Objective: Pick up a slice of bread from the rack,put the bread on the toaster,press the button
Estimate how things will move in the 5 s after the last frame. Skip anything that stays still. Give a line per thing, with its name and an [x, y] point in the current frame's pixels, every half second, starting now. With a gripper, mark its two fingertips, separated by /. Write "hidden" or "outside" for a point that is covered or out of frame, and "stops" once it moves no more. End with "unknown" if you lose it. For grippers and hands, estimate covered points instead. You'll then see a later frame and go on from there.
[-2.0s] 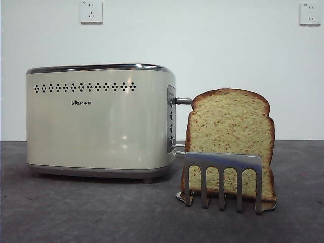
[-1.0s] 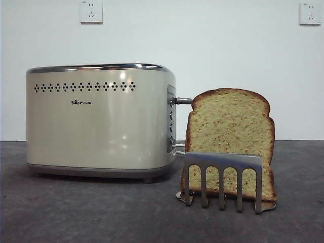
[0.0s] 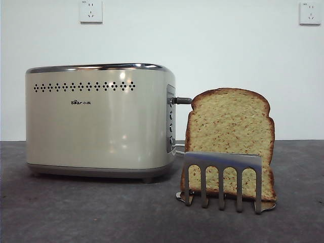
slice of bread: [229, 147] [229, 147] [229, 147] [229, 147] [229, 145] [232, 108] [214, 8] [106, 3] [90, 10] [97, 26] [98, 38]
left gripper: outside [242, 19]/[234, 23] [253, 66]/[238, 66] [249, 118]/[235, 110] [234, 115]/[229, 110] [230, 78]/[227, 75] outside outside outside outside [98, 22]/[98, 20]

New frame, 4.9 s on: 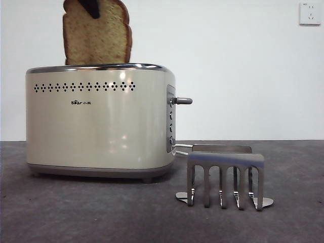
slice of bread: [97, 33] [101, 57] [101, 74] [98, 74] [98, 73] [98, 73] [98, 80] [97, 99] [97, 101] [97, 101] [97, 91]
grey toaster lever: [183, 101] [183, 102] [183, 102] [183, 102] [183, 102] [183, 102] [183, 109] [183, 130] [183, 132] [183, 133] [183, 119]
left gripper: [97, 17]/[97, 15] [101, 42]/[102, 40] [106, 51]/[109, 48] outside outside outside outside outside outside outside outside
right gripper: outside outside outside outside [201, 45]/[202, 47] [187, 77]/[188, 79] [183, 102]/[185, 104] [183, 124]/[184, 126] [182, 127]/[184, 129] [181, 127]/[183, 130] [185, 113]/[186, 115]

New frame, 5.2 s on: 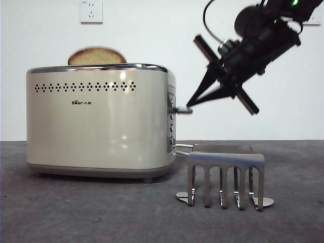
slice of bread: [97, 85] [97, 78] stops
grey toaster lever: [183, 110] [183, 105] stops
right gripper: [187, 104]/[188, 106] [210, 28]/[211, 30] outside outside outside outside outside outside outside outside outside

